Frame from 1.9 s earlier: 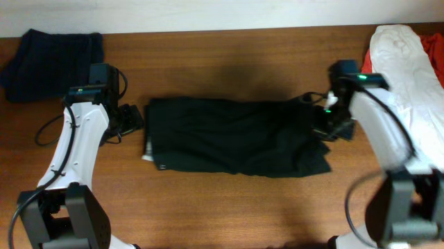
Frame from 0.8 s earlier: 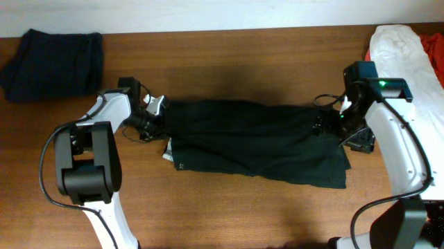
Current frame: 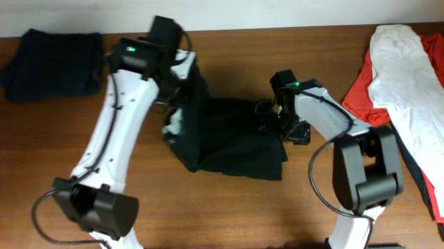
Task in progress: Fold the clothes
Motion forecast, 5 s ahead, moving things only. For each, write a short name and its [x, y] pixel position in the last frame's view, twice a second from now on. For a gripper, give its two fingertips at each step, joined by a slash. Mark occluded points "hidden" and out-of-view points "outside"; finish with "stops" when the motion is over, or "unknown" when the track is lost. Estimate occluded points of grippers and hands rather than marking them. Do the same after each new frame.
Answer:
black shorts: [221, 131] [239, 137] [245, 135] [249, 133] [251, 132] [251, 132] [265, 129] [268, 129] [271, 133] [271, 133] [279, 136]
robot's left gripper: [188, 100]/[188, 100] [244, 112]/[244, 112] [246, 99]/[246, 99] [259, 105]/[262, 106] [255, 106]/[264, 108] [217, 114]/[217, 114] [208, 146]/[208, 146] [198, 140]/[198, 140] [191, 139]/[191, 139] [183, 117]/[206, 115] [212, 112]/[234, 113]
robot's right gripper: [263, 138]/[294, 143] [262, 141]/[291, 146] [265, 138]/[287, 143] [267, 139]/[295, 145] [308, 107]/[336, 118] [283, 89]/[283, 89] [307, 112]/[307, 112] [280, 115]/[280, 115] [280, 156]/[281, 157] [320, 146]/[360, 154] [333, 133]/[374, 146]

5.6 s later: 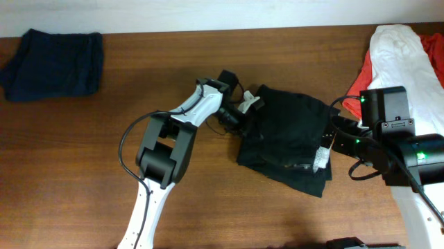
black shorts: [289, 139] [233, 98] [159, 66] [98, 52] [75, 48] [69, 47] [66, 55] [65, 58] [64, 60] stops
robot's left gripper: [261, 137]/[264, 138] [228, 110]/[228, 110] [126, 80]/[126, 80] [77, 49]/[77, 49] [53, 44]/[53, 44] [41, 38]/[42, 38] [14, 65]/[46, 53] [52, 59]/[52, 59] [67, 77]/[67, 77] [43, 26]/[53, 23] [51, 62]/[75, 55]

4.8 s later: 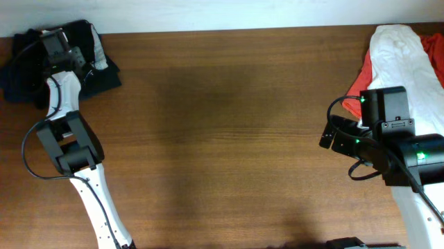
robot's left gripper: [59, 59]/[73, 54] [32, 33]/[70, 23] [100, 61]/[140, 60] [136, 107]/[178, 124] [136, 176]/[175, 187] [148, 141]/[183, 155] [125, 147]/[163, 156] [115, 158]/[153, 158] [109, 160]/[146, 157] stops

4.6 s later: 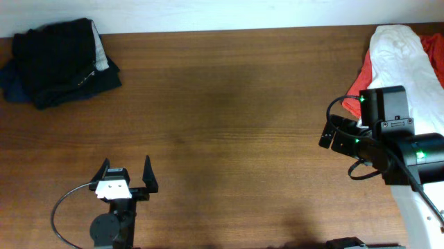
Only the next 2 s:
robot's right gripper: [327, 131]/[367, 144] [336, 131]/[375, 146] [327, 142]/[359, 150] [326, 146]/[359, 151] [324, 148]/[359, 152]

